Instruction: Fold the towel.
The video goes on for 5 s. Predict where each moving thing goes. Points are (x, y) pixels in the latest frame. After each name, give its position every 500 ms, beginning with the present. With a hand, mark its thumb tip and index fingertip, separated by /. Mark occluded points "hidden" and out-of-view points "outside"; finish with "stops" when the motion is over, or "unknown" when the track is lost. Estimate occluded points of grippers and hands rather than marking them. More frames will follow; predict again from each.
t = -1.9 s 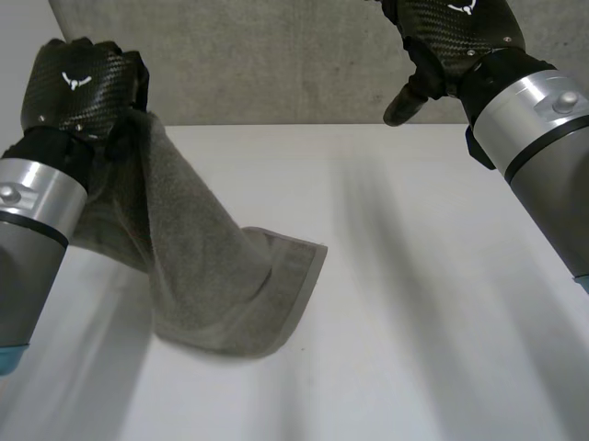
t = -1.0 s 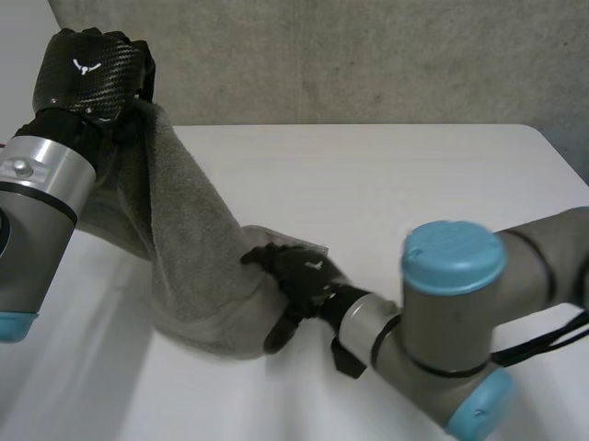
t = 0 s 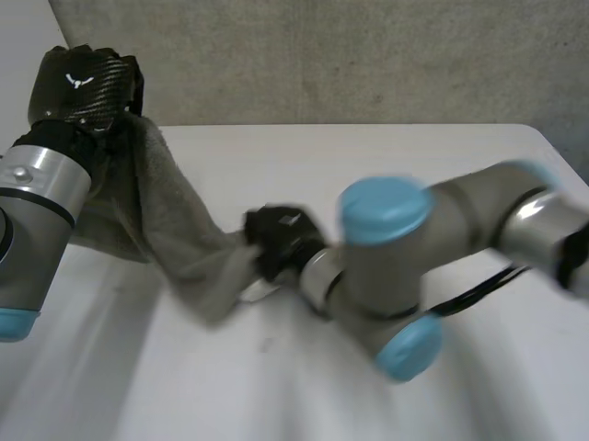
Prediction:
grey towel: (168, 232) (326, 239) (327, 257) (309, 243) (310, 241) (338, 245) (334, 253) stops
left robot hand: (114, 152)/(135, 115) (179, 248)/(199, 217) (217, 248)/(234, 218) (226, 260)/(242, 231) (246, 278)/(264, 249) (288, 296)/(306, 266) (241, 283)/(270, 199) (189, 308)/(225, 240) (183, 311)/(207, 277) (187, 304)/(206, 280) (185, 298)/(205, 277)
right robot hand: (261, 273)/(250, 243) (469, 175)/(439, 156) (456, 198)/(434, 183) (432, 203)/(414, 186) (432, 209)/(417, 192) (478, 207)/(462, 191) (473, 216)/(445, 154) (465, 252)/(427, 183) (460, 317)/(418, 242) (472, 315)/(433, 240) (476, 313)/(437, 238)

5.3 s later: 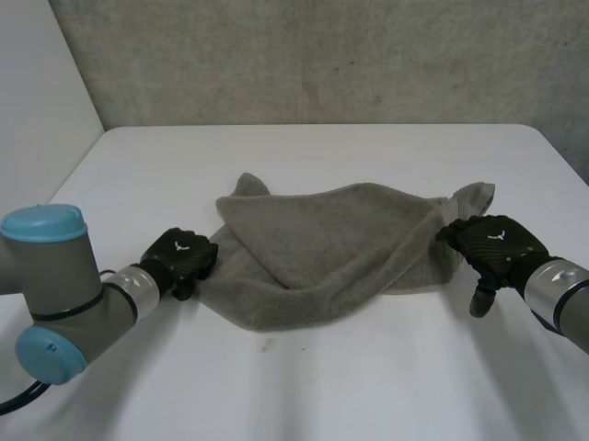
grey towel: (335, 251) (338, 242) (335, 242) (323, 237) (325, 219) (343, 164) (331, 147) (320, 129) (321, 167) (325, 219) (327, 257)
left robot hand: (184, 294)/(204, 275) (166, 243)/(182, 226) (169, 248)/(183, 231) (169, 250)/(184, 232) (152, 232)/(167, 214) (91, 154)/(110, 135) (107, 134)/(122, 119) (122, 114)/(135, 103) (133, 156)/(145, 144) (142, 213)/(156, 200) (156, 250)/(168, 236)
right robot hand: (478, 312)/(439, 237) (496, 338)/(445, 270) (470, 304)/(432, 245) (435, 263)/(407, 221) (469, 198)/(454, 179) (564, 105)/(547, 81) (531, 106)/(516, 83) (498, 106)/(485, 84) (495, 150)/(479, 128) (500, 203)/(479, 183) (493, 237)/(471, 219)

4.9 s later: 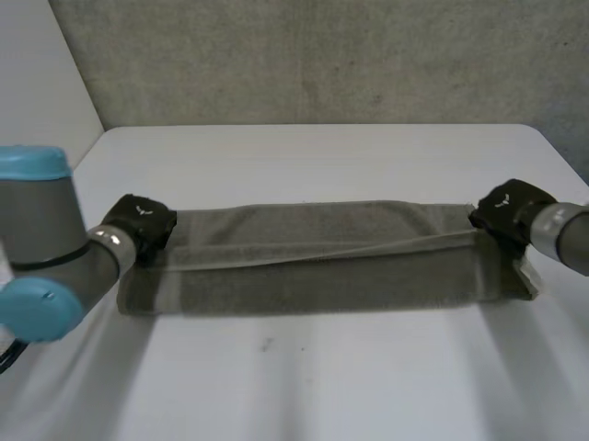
grey towel: (329, 260) (323, 248) (322, 244) (322, 244) (338, 246) (379, 248) (368, 251) (344, 253) (320, 255) (315, 258) (309, 261)
left robot hand: (150, 259)/(164, 245) (170, 230)/(184, 204) (168, 223)/(186, 168) (154, 240)/(175, 168) (149, 280)/(178, 203) (151, 289)/(178, 211) (152, 290)/(178, 211) (152, 289)/(178, 210) (152, 289)/(178, 209) (182, 260)/(201, 176) (211, 231)/(225, 144)
right robot hand: (503, 246)/(480, 227) (472, 218)/(452, 194) (480, 205)/(455, 160) (497, 222)/(464, 158) (526, 259)/(490, 201) (574, 219)/(552, 185) (539, 232)/(517, 200) (483, 259)/(459, 223) (427, 285)/(400, 246) (393, 271)/(363, 213) (358, 256)/(326, 180)

